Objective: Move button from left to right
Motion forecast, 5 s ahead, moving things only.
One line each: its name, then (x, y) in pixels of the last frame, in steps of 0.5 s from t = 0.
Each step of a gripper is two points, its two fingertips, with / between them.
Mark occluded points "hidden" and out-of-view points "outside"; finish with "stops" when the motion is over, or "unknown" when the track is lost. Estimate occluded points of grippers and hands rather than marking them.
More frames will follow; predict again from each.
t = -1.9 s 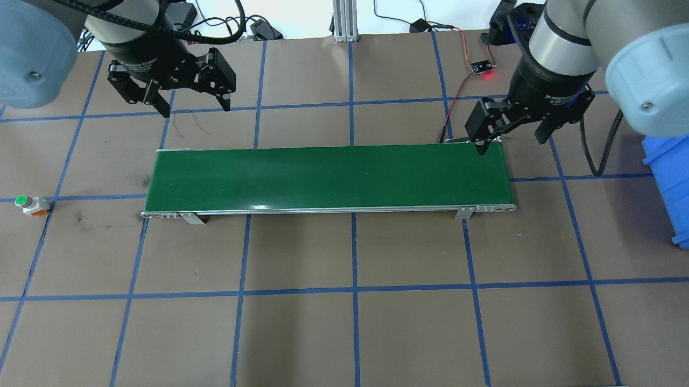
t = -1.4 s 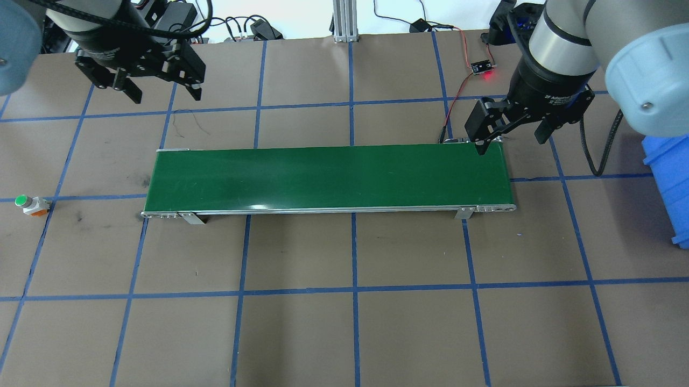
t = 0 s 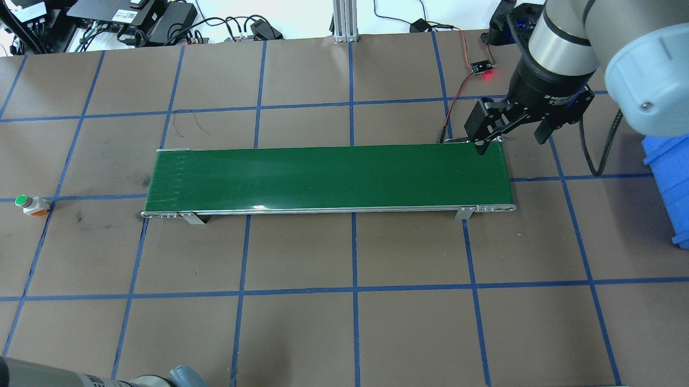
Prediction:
green-capped push button: (33, 205) (33, 205) (33, 205) (33, 205) (33, 205) (33, 205) (33, 205) (33, 205) (33, 206) (25, 207) (12, 191)
robot's left gripper: outside outside outside/(4, 176) outside/(23, 188) outside/(33, 193) (2, 203)/(39, 197) (11, 208)/(47, 203) (23, 212)/(50, 207) (31, 212)/(49, 209) (24, 218)/(36, 215) (13, 201)/(26, 197)

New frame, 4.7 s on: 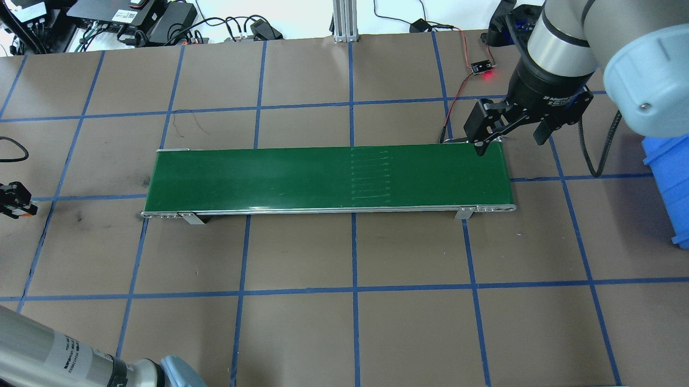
green-capped push button: (18, 205) (24, 177) (75, 136) (144, 140) (179, 165) (178, 170) (177, 172) (178, 172) (198, 176) (223, 175) (248, 175)
robot's left gripper: (19, 216)/(31, 213) (16, 188)/(28, 182) (78, 150)/(86, 141) (159, 149)/(163, 141) (186, 175)/(190, 167) (185, 181)/(189, 173) (183, 183)/(187, 174) (174, 193)/(190, 162) (176, 197)/(192, 165) (168, 200)/(188, 166) (127, 176)/(160, 145)

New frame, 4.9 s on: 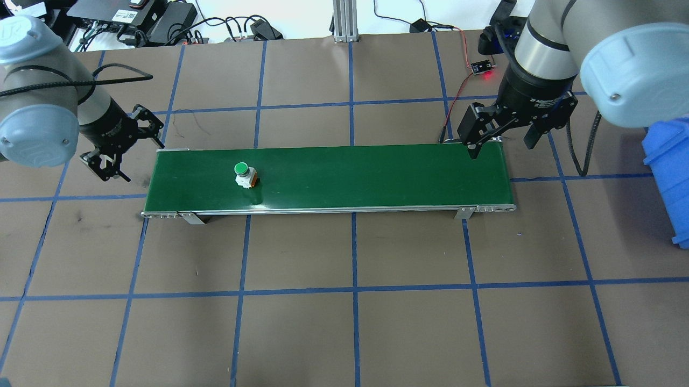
green-capped push button: (245, 175) (268, 174) (294, 174) (318, 173) (343, 172) (367, 172) (392, 172) (417, 170) (442, 169) (469, 162) (519, 139)
robot's left gripper: (131, 182)/(161, 151) (118, 117)/(164, 95) (149, 85)/(205, 71) (172, 81)/(230, 72) (162, 74)/(223, 67) (162, 75)/(224, 69) (165, 77)/(225, 70) (166, 79)/(226, 72) stops
robot's right gripper: (473, 154)/(527, 145) (464, 157)/(512, 149) (454, 159)/(497, 153) (454, 163)/(496, 157) (450, 161)/(491, 157) (442, 152)/(482, 158) (440, 153)/(478, 163) (424, 157)/(462, 169) (429, 170)/(452, 175) (458, 178)/(458, 178) (516, 146)/(516, 146)

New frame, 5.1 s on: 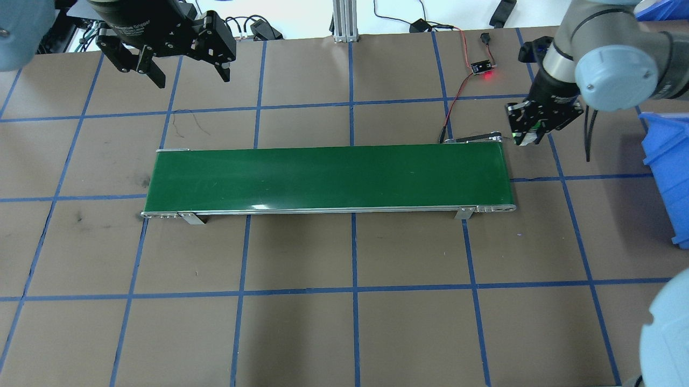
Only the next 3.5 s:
green-capped push button: (527, 134) (649, 125) hidden hidden hidden hidden hidden hidden
robot's right gripper: (528, 141)/(528, 141) (664, 131)/(664, 131) outside outside outside outside (678, 136)/outside (550, 132)/(610, 116)

